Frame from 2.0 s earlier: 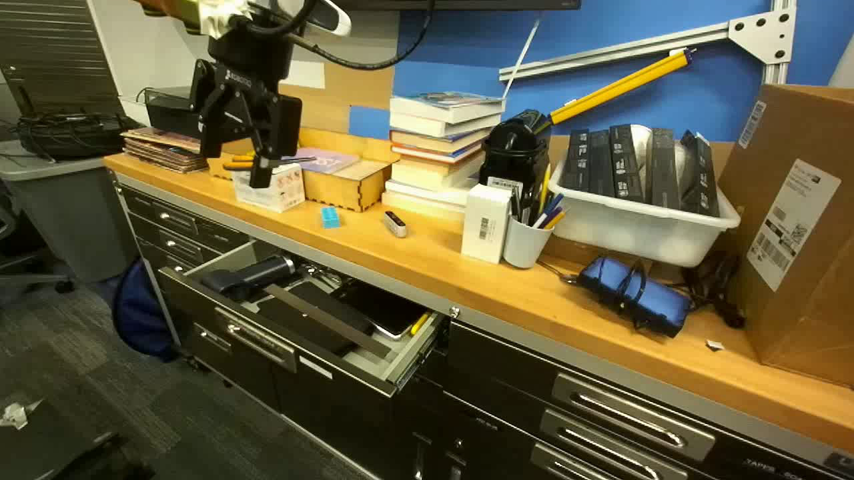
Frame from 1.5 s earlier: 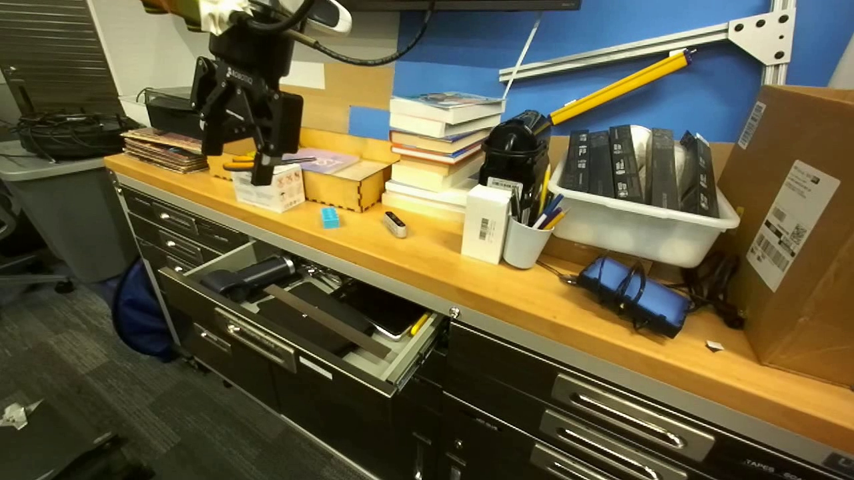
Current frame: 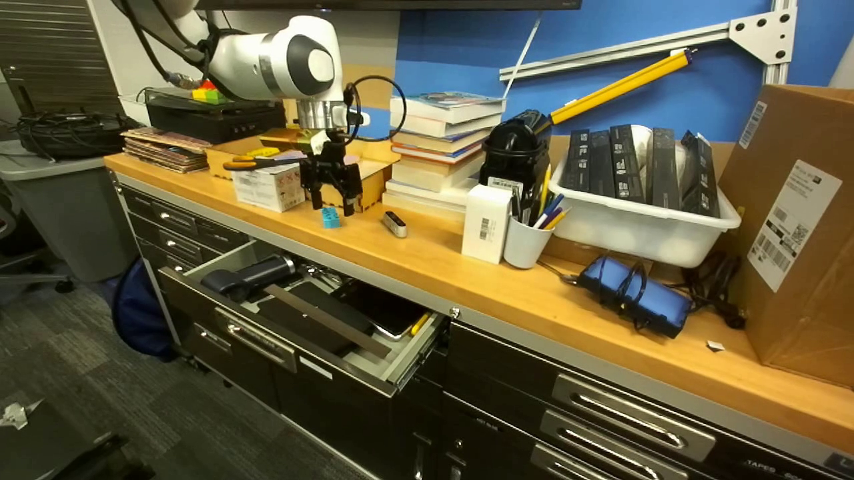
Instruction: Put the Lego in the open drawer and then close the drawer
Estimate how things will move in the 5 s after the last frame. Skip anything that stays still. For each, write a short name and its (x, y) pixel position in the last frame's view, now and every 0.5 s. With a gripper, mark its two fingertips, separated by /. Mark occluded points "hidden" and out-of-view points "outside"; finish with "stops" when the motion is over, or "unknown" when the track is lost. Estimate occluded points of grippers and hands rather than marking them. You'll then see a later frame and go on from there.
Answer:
blue Lego brick: (330, 217) (330, 219) (330, 220) (322, 232) (306, 276) (300, 307) (300, 307) hidden hidden hidden hidden
black drawer with silver handle: (300, 321) (300, 321) (300, 321) (300, 321) (300, 321) (300, 321) (300, 321) (301, 320) (310, 315) (329, 306) (340, 300)
gripper: (350, 215)/(321, 210) (344, 222)/(319, 216) (340, 221)/(330, 218) (326, 236)/(317, 233) (309, 280)/(302, 275) (306, 293)/(293, 280) (308, 335)/(292, 310) (294, 379)/(279, 347) (304, 372)/(292, 344) (343, 330)/(331, 309) (352, 311)/(340, 292)

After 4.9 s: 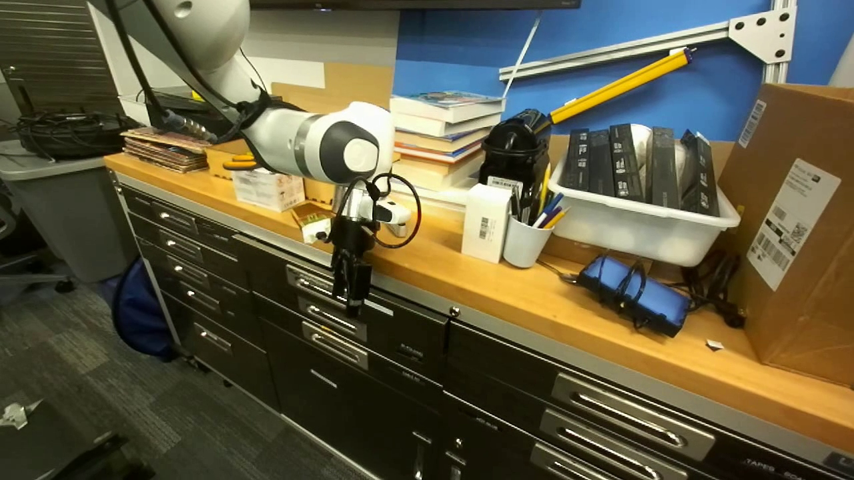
gripper: (351, 318)/(338, 298) (349, 263)/(332, 245) (311, 208)/(278, 194) (281, 219)/(240, 211) (271, 290)/(236, 289) (302, 294)/(279, 292) (299, 297)/(282, 294) (291, 298)/(277, 292) (291, 287)/(278, 282) (289, 272)/(271, 268) (291, 271)/(272, 266)

